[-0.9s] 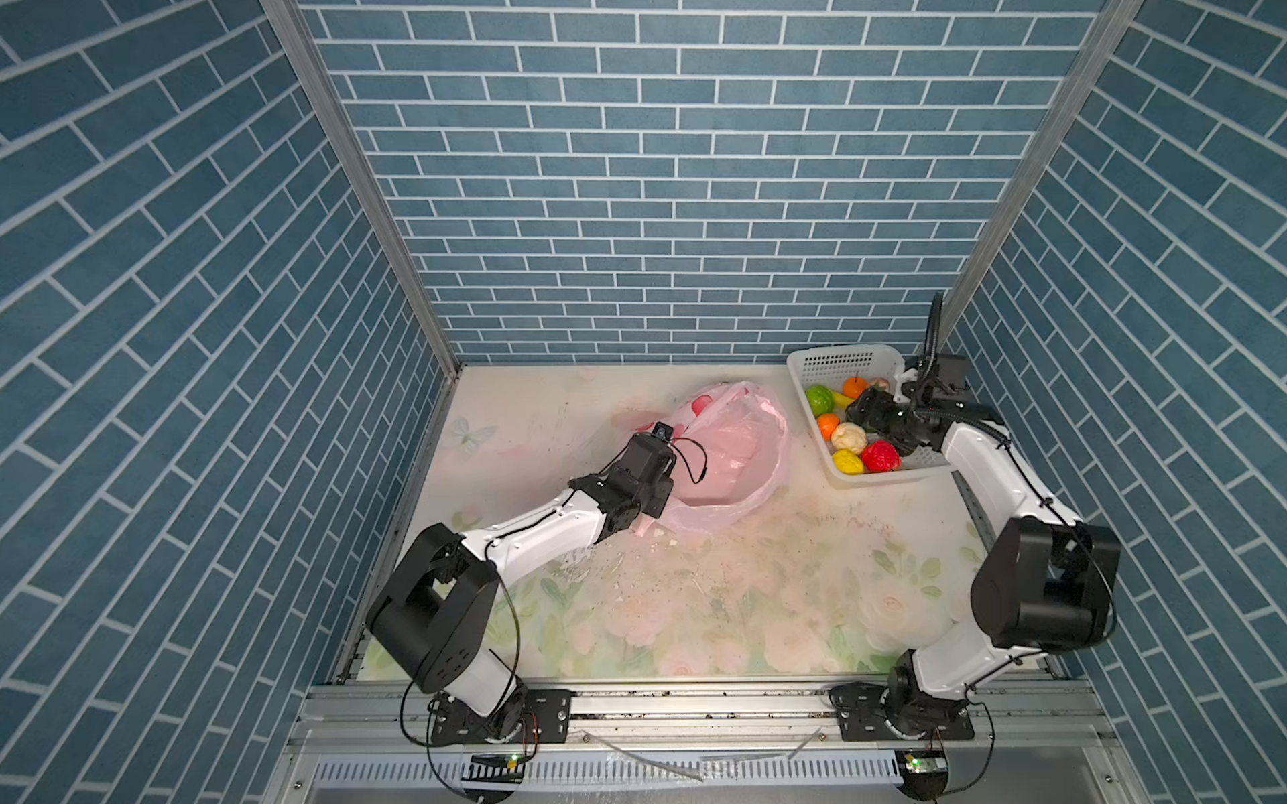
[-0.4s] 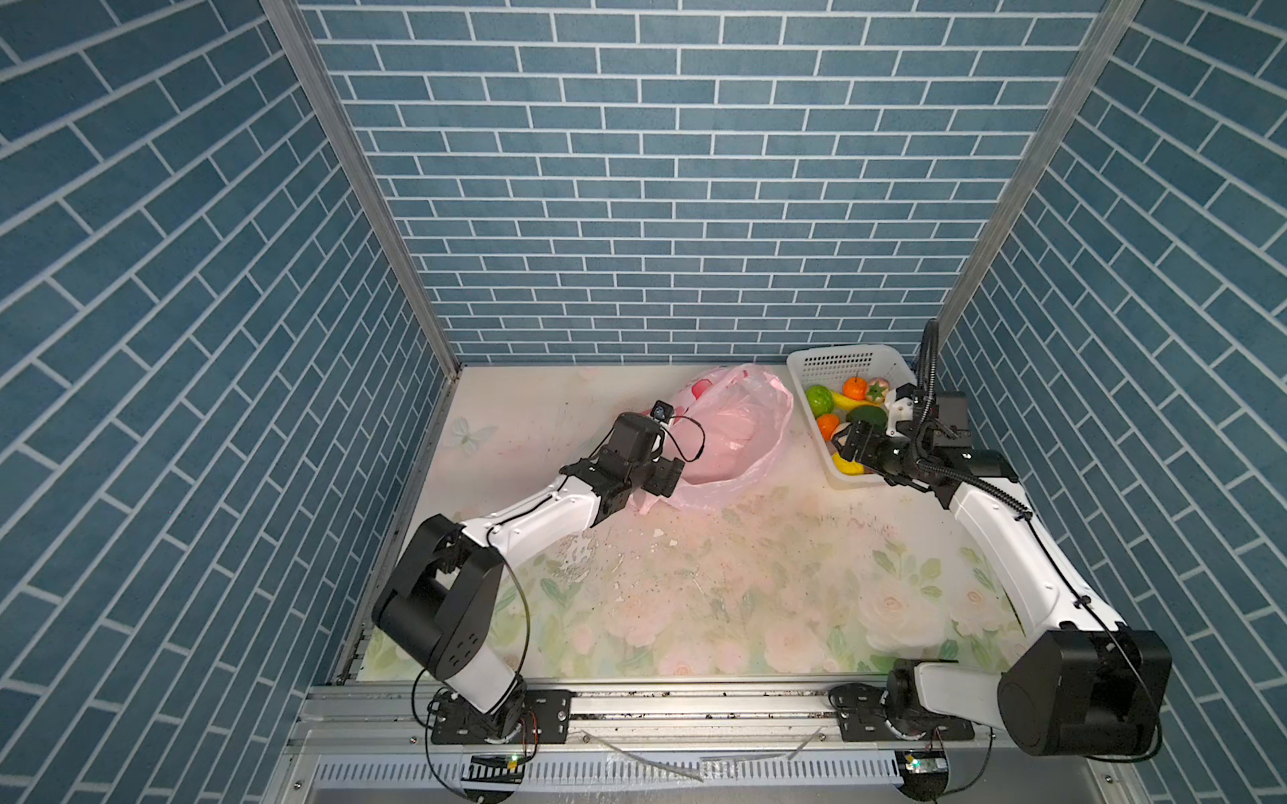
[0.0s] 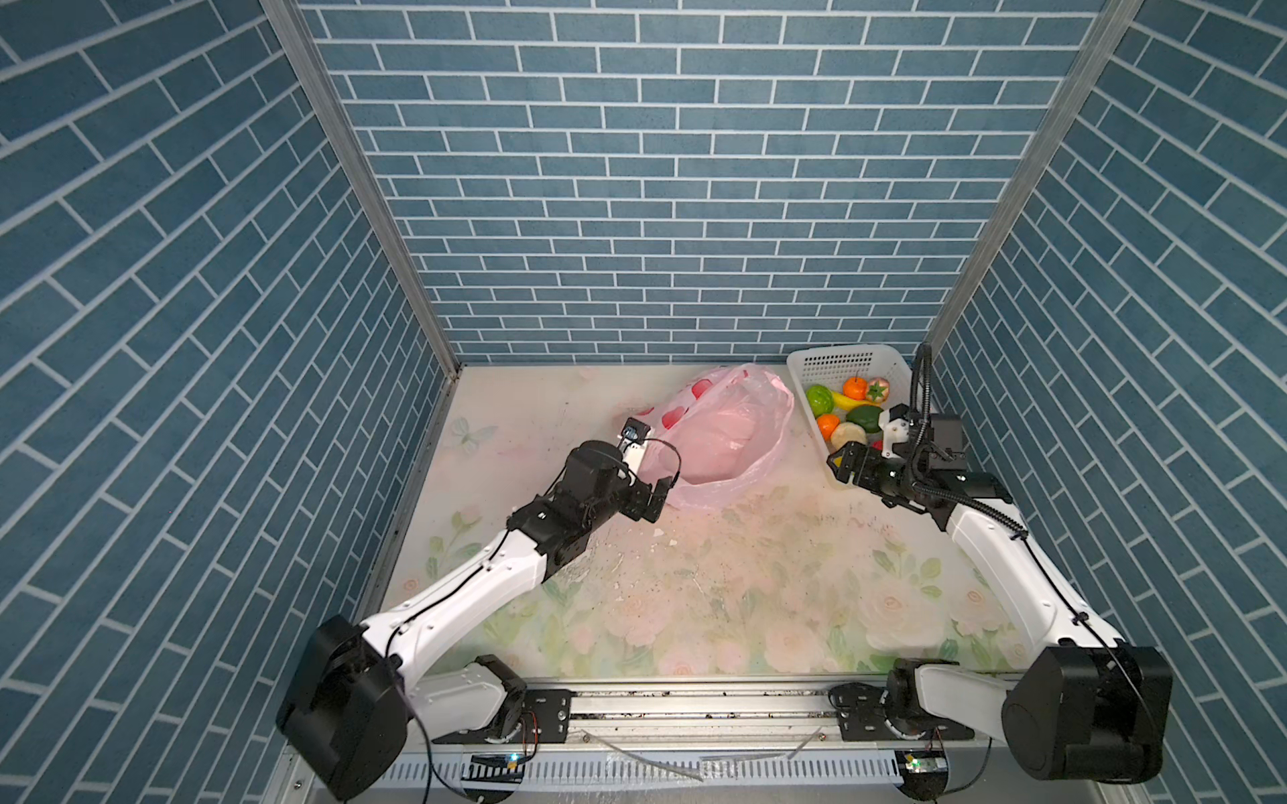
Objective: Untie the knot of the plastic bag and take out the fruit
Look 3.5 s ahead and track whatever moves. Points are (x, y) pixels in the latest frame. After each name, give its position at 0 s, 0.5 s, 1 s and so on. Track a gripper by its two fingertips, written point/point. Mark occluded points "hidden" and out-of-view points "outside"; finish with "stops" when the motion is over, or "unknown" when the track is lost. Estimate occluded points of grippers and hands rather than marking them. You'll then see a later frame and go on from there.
robot's left gripper: (624, 455)/(670, 479) (549, 483)/(602, 496) (517, 472)/(569, 477) (500, 475)/(551, 475) stops
robot's right gripper: (829, 460)/(868, 476) (838, 463)/(884, 472) (862, 453)/(911, 461) (865, 455)/(914, 463) (866, 456)/(915, 464) (866, 456)/(915, 464) (860, 456)/(909, 462) (857, 451)/(906, 455)

